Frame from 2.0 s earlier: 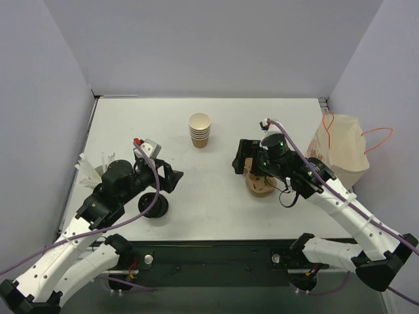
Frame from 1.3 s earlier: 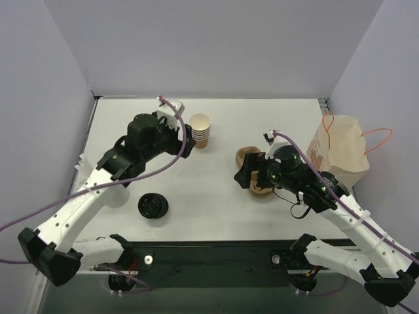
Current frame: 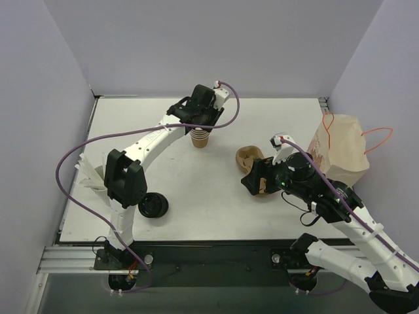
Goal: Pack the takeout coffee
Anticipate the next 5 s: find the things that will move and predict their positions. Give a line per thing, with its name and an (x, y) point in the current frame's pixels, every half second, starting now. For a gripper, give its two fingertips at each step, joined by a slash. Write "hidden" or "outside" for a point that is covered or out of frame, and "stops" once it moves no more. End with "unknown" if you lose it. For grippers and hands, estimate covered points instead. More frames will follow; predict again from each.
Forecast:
brown paper cup: (200, 126) (200, 126) (200, 126) hidden hidden hidden (204, 171) (205, 173) stops
robot's left gripper: (207, 121)/(213, 125) (206, 125)/(211, 128) (207, 125)/(208, 126) (206, 121)/(207, 121) (209, 112)/(211, 112) (207, 134)/(208, 135) (211, 167)/(212, 168) (213, 173)/(218, 176) (205, 159)/(225, 171) (161, 172)/(181, 175) (139, 195)/(157, 189)
robot's right gripper: (242, 180)/(259, 175) (243, 180)/(259, 175) (243, 181)/(260, 175) (243, 181)/(259, 175) (243, 181)/(259, 175) (254, 188)/(271, 183) (259, 192)/(276, 187) (260, 193)/(277, 188) (260, 194)/(277, 190) (255, 195)/(273, 191) (254, 194)/(271, 191)

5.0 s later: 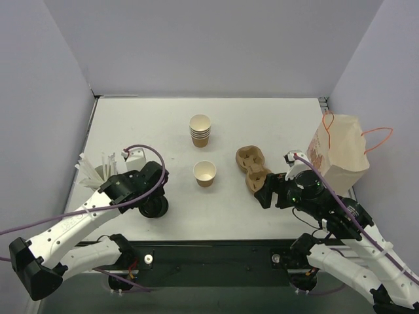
black cup lid: (151, 205) (151, 205) (151, 205) (151, 203) (150, 198) (181, 183) (202, 182) (209, 187) (210, 191) (210, 192) (211, 187)
robot's left gripper: (139, 193)/(157, 188) (147, 200)/(161, 192) (151, 198)/(160, 193) (154, 197)/(157, 195) (156, 195)/(158, 194) (183, 180)/(185, 180) (204, 186)/(204, 187) (208, 187)/(208, 188) (210, 191)/(210, 191) stops
robot's right gripper: (255, 194)/(272, 191) (253, 195)/(270, 191) (253, 195)/(270, 192) (253, 195)/(270, 192) (253, 195)/(270, 191) (233, 182)/(244, 175) (219, 182)/(225, 170) (218, 194)/(225, 179) (217, 191)/(222, 181) (216, 189)/(218, 185) (218, 181)/(219, 181)

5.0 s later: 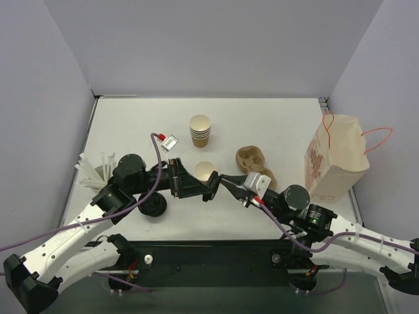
black cup lid: (211, 186) (211, 168) (202, 167) (205, 169) (205, 168) (205, 171) (204, 171) stops
robot's left gripper: (207, 186)/(211, 188) (165, 159)/(186, 163) (149, 172)/(171, 179) (145, 171)/(167, 179) (144, 171)/(166, 180) (144, 171)/(166, 180) (144, 171)/(166, 180) (145, 172)/(167, 181) (167, 174)/(183, 180) (177, 172)/(188, 172) (183, 175)/(192, 174)
robot's right gripper: (219, 179)/(220, 179) (228, 158)/(229, 158) (210, 163)/(211, 163) (212, 166)/(213, 166) (212, 165)/(213, 164) (212, 168)/(212, 167) (210, 168)/(211, 167) (207, 168)/(215, 166) (208, 171)/(217, 170) (203, 171)/(213, 171) (203, 173)/(210, 173)

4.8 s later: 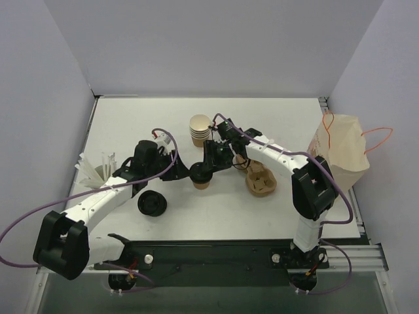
robot's left gripper: (182, 174)/(191, 173) (184, 176)/(192, 174) (185, 175)/(191, 173) (183, 172)/(190, 170) (186, 169)/(197, 167) (190, 170)/(200, 169) stops
robot's right gripper: (203, 173)/(210, 173) (204, 173)/(210, 173) (205, 173)/(211, 173) (205, 171)/(211, 171) (205, 172)/(211, 172) (205, 171)/(212, 172) (210, 172)/(219, 173) (215, 175)/(220, 176) stops

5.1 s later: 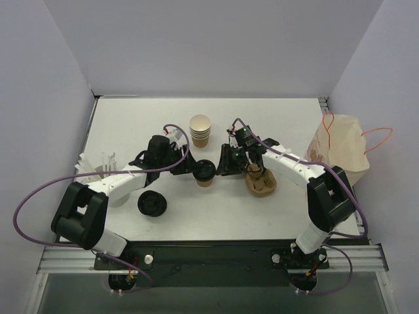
black cup lid: (204, 170) (204, 170) (204, 169) (204, 168) (206, 167) (209, 166) stops
robot's left gripper: (191, 169)/(201, 168) (191, 169)/(201, 168) (191, 169)/(201, 168) (191, 168)/(201, 167) (195, 165)/(204, 164) (198, 164)/(206, 164) (197, 164)/(206, 163) (196, 163)/(206, 162) (193, 150)/(207, 150) (161, 148)/(182, 150) (151, 160)/(172, 165)
robot's right gripper: (217, 175)/(220, 175) (215, 173)/(219, 173) (215, 173)/(217, 173) (213, 174)/(215, 174) (219, 166)/(222, 167) (214, 154)/(220, 155) (214, 160)/(217, 161) (214, 161)/(218, 161) (217, 153)/(223, 154) (211, 154)/(217, 153) (213, 159)/(217, 158)

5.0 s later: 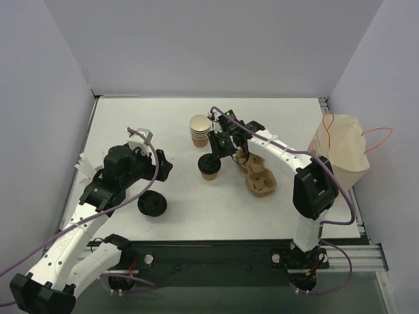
brown paper cup: (209, 168) (206, 167) (219, 151) (237, 135) (243, 133) stops
black cup lid: (209, 164) (206, 162) (220, 147) (237, 131) (244, 129) stops
paper bag with orange handles: (336, 158) (336, 158) (336, 158) (336, 158) (336, 158) (336, 158) (336, 158) (336, 158) (335, 159) (333, 155) (321, 126)
robot's left gripper: (151, 160)/(172, 165) (148, 159)/(169, 164) (146, 159)/(167, 163) (144, 159)/(166, 163) stops
robot's right gripper: (213, 159)/(217, 157) (213, 157)/(213, 157) (225, 145)/(225, 145) (244, 129)/(244, 129) (245, 127)/(251, 128) (249, 123)/(261, 124) (281, 135)/(302, 138) (317, 136)/(341, 142) (316, 142)/(326, 144) (327, 139)/(327, 139) (318, 120)/(318, 120)

